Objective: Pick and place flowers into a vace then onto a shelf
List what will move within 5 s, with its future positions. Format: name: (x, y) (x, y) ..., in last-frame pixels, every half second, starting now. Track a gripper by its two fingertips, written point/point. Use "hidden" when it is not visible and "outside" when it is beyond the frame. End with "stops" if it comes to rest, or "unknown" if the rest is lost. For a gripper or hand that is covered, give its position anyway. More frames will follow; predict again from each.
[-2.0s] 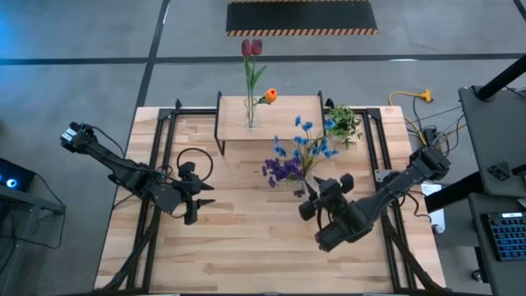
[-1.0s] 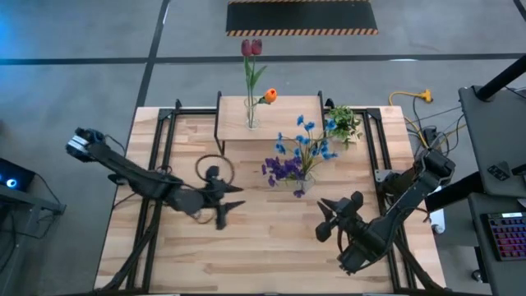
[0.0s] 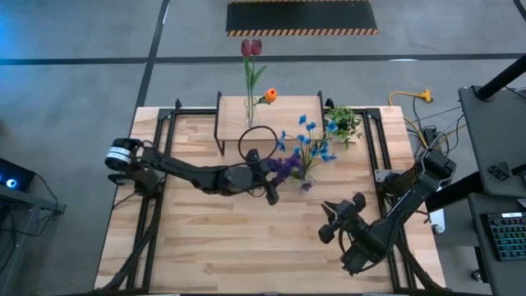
purple flower bunch: (289, 170) (293, 170) (297, 169) stops
robot's left gripper: (284, 165)/(288, 173) (292, 164)/(296, 172) (274, 162)/(278, 171) (243, 173)/(246, 183) (226, 180)/(227, 190) (232, 182)/(233, 192) (238, 186)/(240, 196) stops
robot's right gripper: (322, 204)/(324, 202) (321, 206)/(323, 204) (320, 207)/(323, 205) (315, 205)/(323, 198) (308, 197)/(320, 188) (307, 194)/(321, 183) (306, 191)/(321, 180) (301, 186)/(315, 176) (300, 180)/(314, 171) (296, 182)/(310, 173) (299, 179)/(309, 172)

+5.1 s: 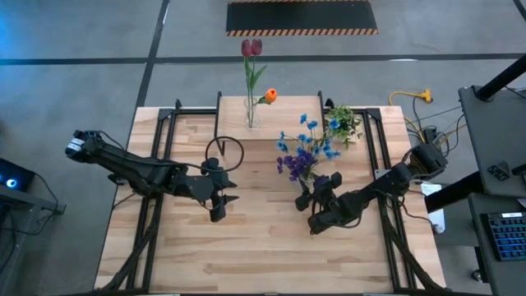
clear glass vase: (307, 183) (307, 181) (307, 180) (307, 177) (307, 171) (306, 162) (306, 147) (303, 134) (298, 125) (295, 117) (296, 117)
purple flower bunch: (301, 167) (298, 162) (298, 160) (299, 158) (300, 152) (301, 141) (300, 121) (298, 103) (293, 92) (289, 84) (288, 82)
blue flower bunch: (311, 147) (307, 144) (309, 142) (311, 139) (313, 131) (315, 119) (317, 102) (316, 86) (313, 76) (307, 67) (307, 66)
robot's left gripper: (236, 186)/(238, 196) (236, 186)/(238, 196) (236, 186)/(237, 196) (235, 186)/(237, 196) (234, 186)/(235, 196) (233, 184)/(235, 194) (229, 184)/(231, 193) (221, 181)/(223, 190) stops
robot's right gripper: (299, 178)/(308, 173) (300, 178)/(308, 173) (301, 176)/(308, 172) (301, 174)/(308, 170) (301, 170)/(309, 166) (302, 156)/(310, 152) (300, 140)/(308, 137) (298, 125)/(307, 124) (293, 115)/(302, 114) (290, 109)/(299, 107) (292, 108)/(300, 106)

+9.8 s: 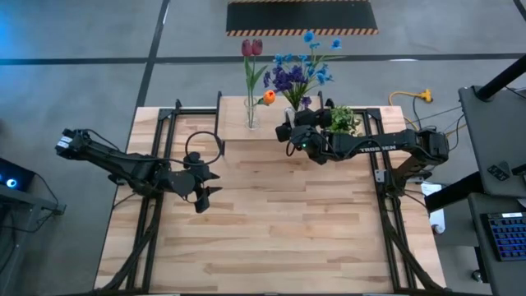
robot's left gripper: (219, 177)/(221, 186) (219, 177)/(221, 186) (219, 177)/(221, 186) (219, 177)/(221, 186) (219, 177)/(221, 186) (219, 177)/(221, 186) (219, 177)/(222, 186) (225, 176)/(227, 186) (231, 170)/(232, 180) (220, 161)/(220, 174) (206, 160)/(206, 172)
robot's right gripper: (287, 113)/(304, 107) (287, 113)/(304, 107) (289, 113)/(304, 107) (288, 115)/(303, 109) (292, 117)/(308, 111) (294, 125)/(310, 118) (306, 137)/(322, 129) (313, 154)/(327, 142) (324, 171)/(332, 156) (340, 181)/(340, 159) (358, 174)/(356, 153)

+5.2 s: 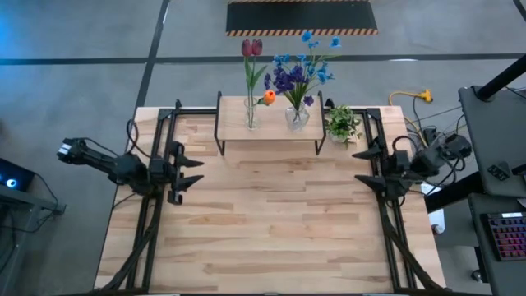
robot's left gripper: (204, 164)/(204, 175) (194, 168)/(192, 179) (193, 171)/(191, 182) (200, 175)/(198, 186) (201, 167)/(200, 178) (207, 179)/(205, 189) stops
robot's right gripper: (354, 176)/(352, 157) (356, 175)/(353, 157) (350, 176)/(346, 159) (342, 178)/(340, 161) (337, 178)/(335, 162) (336, 177)/(335, 161) (333, 180)/(332, 164) stops

